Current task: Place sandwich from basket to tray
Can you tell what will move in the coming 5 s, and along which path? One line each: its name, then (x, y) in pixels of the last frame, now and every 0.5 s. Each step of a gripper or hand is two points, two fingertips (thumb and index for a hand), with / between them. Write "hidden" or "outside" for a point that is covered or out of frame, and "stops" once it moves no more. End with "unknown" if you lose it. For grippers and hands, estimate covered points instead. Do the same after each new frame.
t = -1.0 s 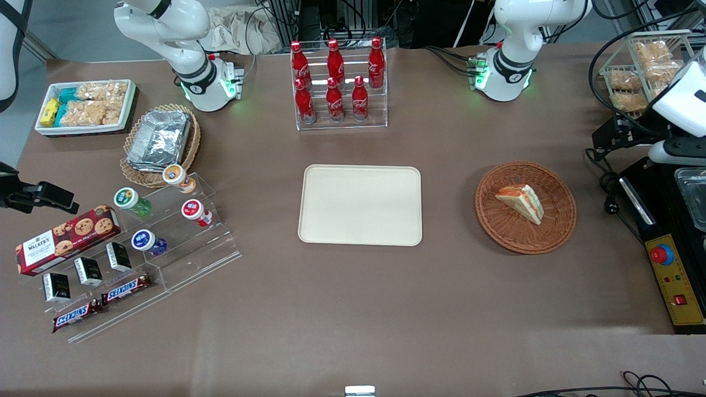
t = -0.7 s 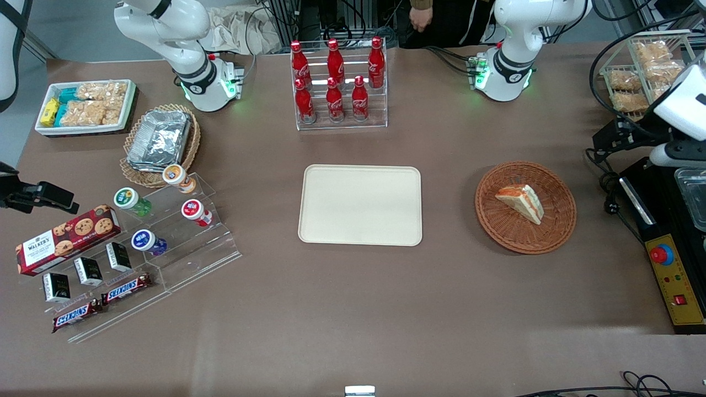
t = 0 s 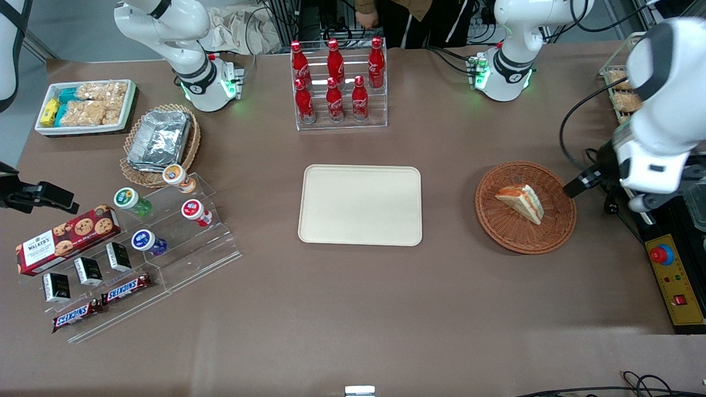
wrapped triangular sandwich: (522, 202) (522, 202) (522, 202) (521, 204) (530, 205) (493, 200) (446, 208) (404, 217) (397, 214) stops
bystander's hand: (374, 24)/(368, 29) (390, 34)/(386, 41) (395, 16)/(389, 23) (432, 11)/(426, 17) (450, 11)/(444, 19) outside (441, 10)/(453, 8) outside outside outside outside
gripper: (568, 195)/(600, 174) (534, 209)/(554, 186) (524, 212)/(538, 190) (515, 211)/(527, 193) (525, 205)/(531, 197) (500, 192)/(506, 188) (437, 189)/(444, 187) (397, 204)/(403, 204) (383, 202)/(401, 202) (385, 205)/(415, 202) (400, 199)/(438, 190)

